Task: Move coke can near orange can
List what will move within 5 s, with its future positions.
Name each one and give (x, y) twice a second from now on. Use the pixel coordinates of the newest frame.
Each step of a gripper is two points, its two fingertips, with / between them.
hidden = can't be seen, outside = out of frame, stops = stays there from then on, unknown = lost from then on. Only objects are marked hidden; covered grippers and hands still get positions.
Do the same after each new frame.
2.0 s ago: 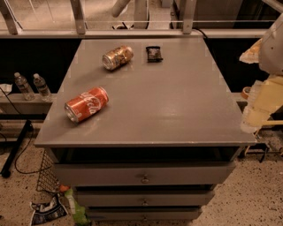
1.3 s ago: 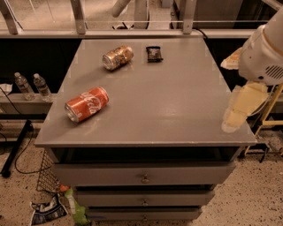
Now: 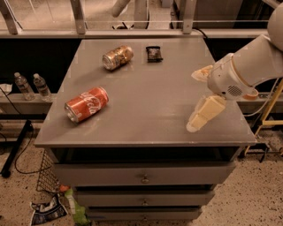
red coke can: (87, 105) (87, 105) (87, 105) (87, 105) (87, 105) (87, 105) (87, 105) (86, 105) (84, 107) (95, 106) (111, 102)
robot gripper: (189, 129)/(192, 75) (165, 126)/(165, 76) (145, 122)/(141, 74) (129, 119)/(121, 73) (119, 120)/(108, 76) (114, 119)/(98, 74) (109, 120)/(91, 76) (101, 118)/(89, 87) (97, 115)/(91, 94) (107, 114)/(101, 93) (121, 110)/(118, 89)

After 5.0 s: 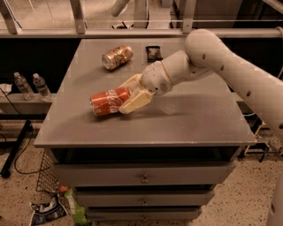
red coke can: (111, 102) (123, 95) (130, 90) (121, 88) (117, 84) (116, 80) (115, 77) (115, 74) (115, 73) (114, 72) (114, 69)
robot gripper: (121, 110)/(118, 89) (132, 104)/(131, 84) (136, 100)/(138, 80) (128, 97)/(129, 78) (124, 94)/(126, 75) (122, 90)/(124, 72) (121, 86)/(124, 68) (120, 83)/(123, 66) (120, 83)/(123, 65) (120, 82)/(123, 64) (119, 80)/(124, 63)

